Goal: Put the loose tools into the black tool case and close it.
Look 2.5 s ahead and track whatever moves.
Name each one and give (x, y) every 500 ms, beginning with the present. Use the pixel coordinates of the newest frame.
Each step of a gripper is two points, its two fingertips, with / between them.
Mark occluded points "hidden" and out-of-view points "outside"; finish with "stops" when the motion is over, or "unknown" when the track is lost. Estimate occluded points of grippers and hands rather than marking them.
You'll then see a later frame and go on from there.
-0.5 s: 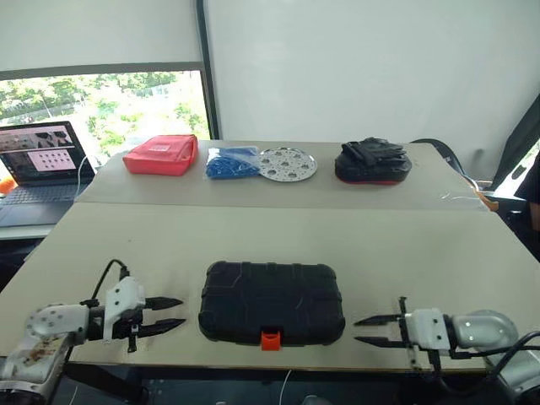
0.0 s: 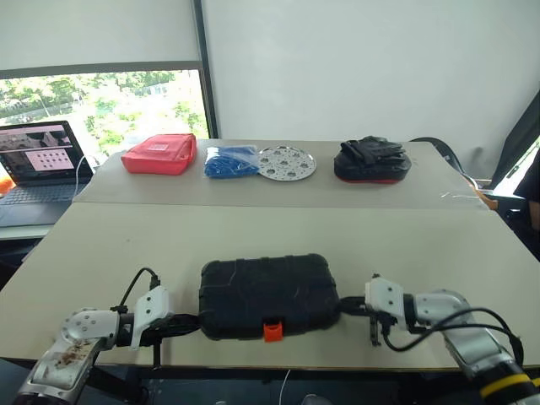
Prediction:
black tool case with orange latch: (269, 297) (276, 286) (277, 282) (275, 281) (273, 281) (271, 280)
left gripper: (202, 320)/(202, 324) (201, 316)/(201, 319) (225, 285)/(225, 287) (246, 275)/(246, 277) (267, 265)/(266, 267) (273, 261)/(272, 263)
right gripper: (337, 304)/(337, 307) (351, 290)/(351, 293) (343, 308)/(343, 310) (319, 312)/(319, 314) (294, 316)/(294, 318) (283, 314)/(283, 316)

